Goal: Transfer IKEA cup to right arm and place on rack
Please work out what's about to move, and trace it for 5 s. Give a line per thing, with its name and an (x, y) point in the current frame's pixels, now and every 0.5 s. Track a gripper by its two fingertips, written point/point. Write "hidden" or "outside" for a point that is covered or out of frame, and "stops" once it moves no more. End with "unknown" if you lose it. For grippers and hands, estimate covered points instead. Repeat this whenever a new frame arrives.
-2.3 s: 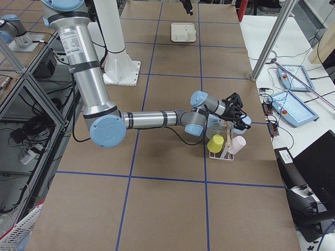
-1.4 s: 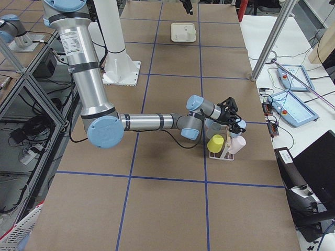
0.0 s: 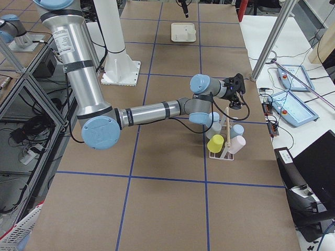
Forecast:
white cup: (192, 36) (192, 36) (192, 36) (192, 36) (192, 36) (192, 36) (192, 36) (192, 36) (192, 36) (193, 31) (196, 24)
robot's left gripper: (185, 13)/(187, 17) (187, 16)/(188, 22) (190, 20)/(191, 26) (191, 22)/(193, 28) (191, 23)/(193, 29) (191, 24)/(192, 29) (190, 25)/(191, 31) (190, 27)/(190, 32) (189, 29)/(190, 33) (188, 31)/(188, 33) (191, 24)/(191, 24)
robot's right gripper: (240, 86)/(242, 102) (227, 65)/(226, 81) (220, 54)/(218, 70) (218, 51)/(216, 67) stops

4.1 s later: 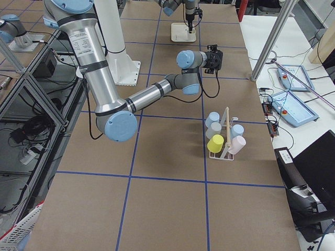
white cup: (192, 36) (194, 29) (196, 23) (198, 17) (198, 18) (197, 20) (193, 20) (185, 18) (182, 20) (180, 21) (180, 22)
robot's left gripper: (189, 29)/(190, 33) (188, 31)/(188, 32) (191, 21)/(191, 21) (195, 15)/(195, 15) (197, 20)/(197, 20) (196, 24)/(196, 24) (189, 24)/(190, 24) (183, 23)/(183, 23) (179, 25)/(179, 25) (179, 28)/(179, 27) (180, 29)/(180, 28)
robot's right gripper: (218, 51)/(216, 67) (218, 51)/(216, 67) (218, 50)/(216, 66) (215, 44)/(213, 60) (207, 35)/(204, 50) (201, 30)/(197, 45) (198, 25)/(193, 39) (196, 23)/(190, 37) (194, 21)/(188, 35) stops

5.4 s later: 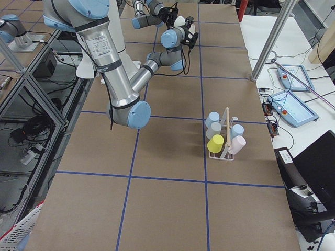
white cup: (180, 22) (180, 23) (181, 24) (181, 24) (182, 24) (193, 32) (209, 42) (224, 53) (232, 63) (237, 76) (240, 90)
robot's left gripper: (180, 29)/(180, 29) (180, 30)/(181, 29) (181, 32)/(181, 31) (181, 32)/(181, 31) (180, 33)/(183, 25) (179, 34)/(183, 22) (180, 37)/(183, 25) (185, 40)/(187, 32) (189, 38)/(191, 36) (192, 33)/(195, 35) (192, 28)/(194, 33)
robot's right gripper: (192, 22)/(187, 36) (192, 22)/(187, 36) (192, 21)/(187, 35) (192, 22)/(187, 35) (192, 24)/(189, 33) (198, 24)/(194, 34) (215, 34)/(212, 45) (228, 47)/(226, 58) (236, 57)/(235, 68) (242, 74)/(243, 82) (246, 87)/(247, 94)

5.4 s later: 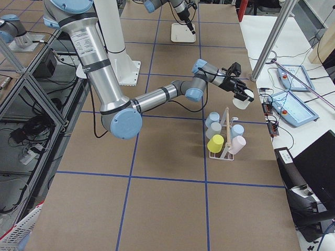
white cup: (243, 99) (246, 103) (249, 107) (244, 111) (240, 115) (237, 118) (235, 121) (234, 122) stops
robot's left gripper: (192, 28)/(194, 33) (191, 29)/(194, 34) (191, 29)/(193, 34) (191, 29)/(193, 34) (191, 29)/(193, 34) (190, 29)/(193, 34) (190, 29)/(193, 34) (191, 28)/(193, 34) (193, 20)/(194, 26) (196, 7)/(196, 14) outside/(196, 2)
robot's right gripper: (252, 94)/(253, 100) (256, 99)/(257, 106) (256, 103)/(257, 110) (252, 108)/(253, 114) (247, 111)/(248, 118) (244, 112)/(245, 119) (243, 108)/(245, 118) (243, 106)/(246, 117) (242, 105)/(246, 119) (228, 114)/(232, 131) (210, 126)/(213, 143)

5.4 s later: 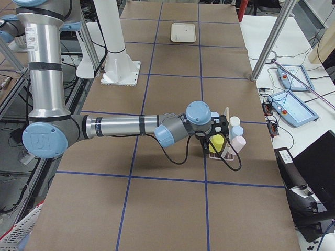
robot's right gripper: (202, 133)/(205, 150) (198, 136)/(203, 153) (196, 141)/(201, 160) (196, 149)/(202, 167) (192, 151)/(197, 169) (191, 149)/(196, 167) (191, 148)/(195, 167) (190, 149)/(194, 168) (188, 154)/(190, 173) (191, 155)/(193, 174) (190, 157)/(191, 176)

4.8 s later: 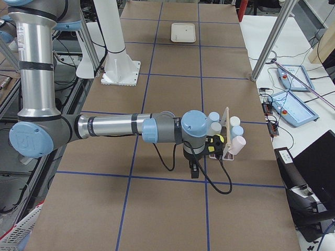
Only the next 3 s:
robot's right gripper: (191, 156)/(193, 175) (189, 157)/(190, 177) (188, 158)/(189, 177) (186, 161)/(186, 180) stops

